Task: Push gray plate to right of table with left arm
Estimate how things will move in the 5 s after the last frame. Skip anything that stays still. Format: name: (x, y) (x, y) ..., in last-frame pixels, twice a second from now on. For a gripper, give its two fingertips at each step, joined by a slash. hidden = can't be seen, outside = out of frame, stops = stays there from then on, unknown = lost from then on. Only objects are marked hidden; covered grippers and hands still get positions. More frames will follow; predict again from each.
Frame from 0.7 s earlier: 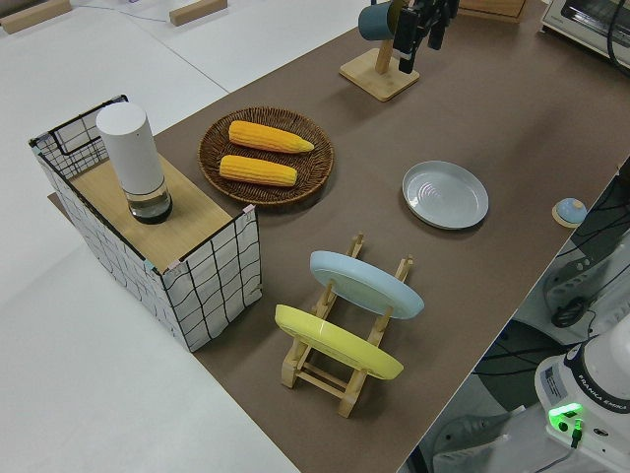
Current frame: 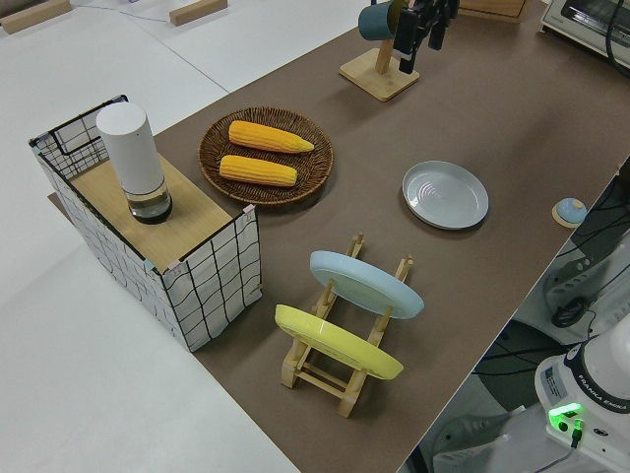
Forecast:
gray plate: (445, 195) (445, 195) (445, 195) (445, 195) (445, 195) (445, 195) (445, 193) (446, 191) (450, 182) (466, 155) (482, 130)
black robot gripper: (406, 71)/(434, 48) (414, 83)/(443, 59) (421, 121)/(449, 95) (426, 173)/(453, 145) (427, 213)/(454, 184) (421, 222)/(446, 193) (422, 220)/(439, 199) (424, 216)/(434, 205) (432, 207)/(436, 202) (456, 182)/(460, 177) (479, 158)/(482, 153)

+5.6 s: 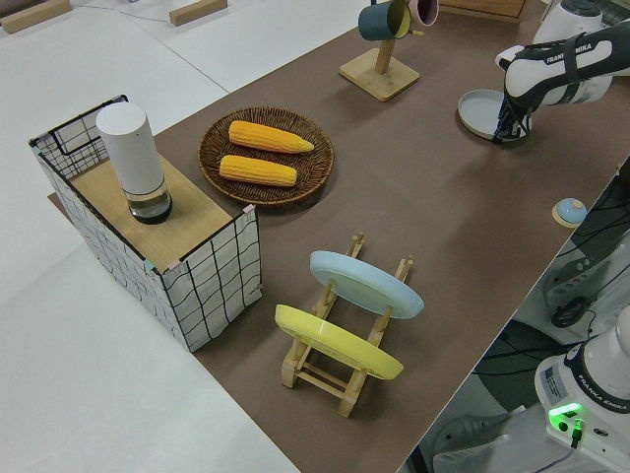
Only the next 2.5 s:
black robot gripper: (496, 142)/(499, 137) (499, 142)/(506, 131) (489, 132)/(499, 117) (478, 120)/(492, 103) (467, 109)/(485, 89) (431, 85)/(456, 62)

